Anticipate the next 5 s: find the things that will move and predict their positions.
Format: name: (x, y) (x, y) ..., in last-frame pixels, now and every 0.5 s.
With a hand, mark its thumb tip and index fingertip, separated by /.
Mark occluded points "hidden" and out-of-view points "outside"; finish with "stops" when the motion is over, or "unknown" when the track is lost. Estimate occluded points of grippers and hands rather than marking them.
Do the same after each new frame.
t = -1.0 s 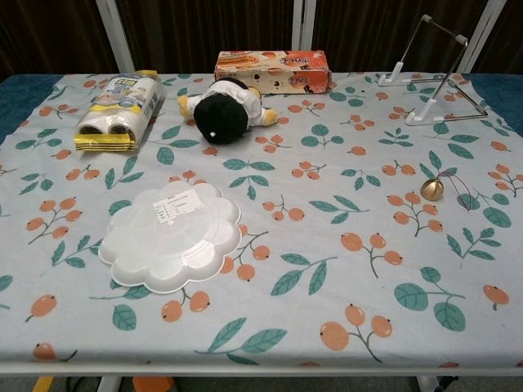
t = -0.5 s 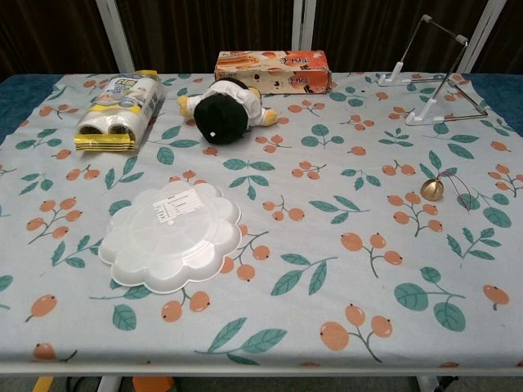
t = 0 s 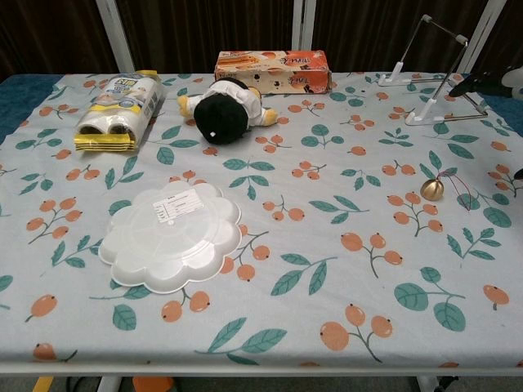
small brass bell with red string: (432, 189) (432, 189) (432, 189) (432, 189) (431, 189) (431, 189) (431, 189) (431, 189) (431, 189) (434, 183) (438, 113)
robot hand: (515, 176)/(450, 94) (473, 185)/(414, 122) (457, 184)/(415, 145) (445, 184)/(417, 158) (440, 185)/(422, 165) (438, 183)/(425, 171) (440, 182)/(431, 171) (436, 180)/(431, 173) (438, 180)/(434, 176) (442, 172)/(438, 169) (448, 101)/(443, 96)

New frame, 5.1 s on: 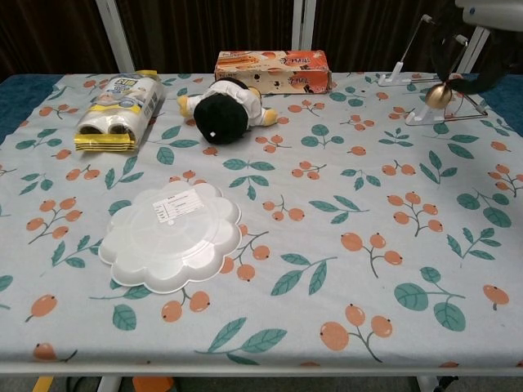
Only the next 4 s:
small brass bell with red string: (439, 96) (446, 69) (436, 78) (454, 61) (470, 133) (465, 176) (463, 187) stops
robot hand: (449, 83)/(444, 78) (459, 54)/(454, 49) (452, 65)/(446, 60) (468, 47)/(463, 42) (479, 122)/(475, 117) (474, 165)/(470, 161) (472, 179)/(469, 173) (491, 181)/(468, 138) (519, 174)/(466, 82)

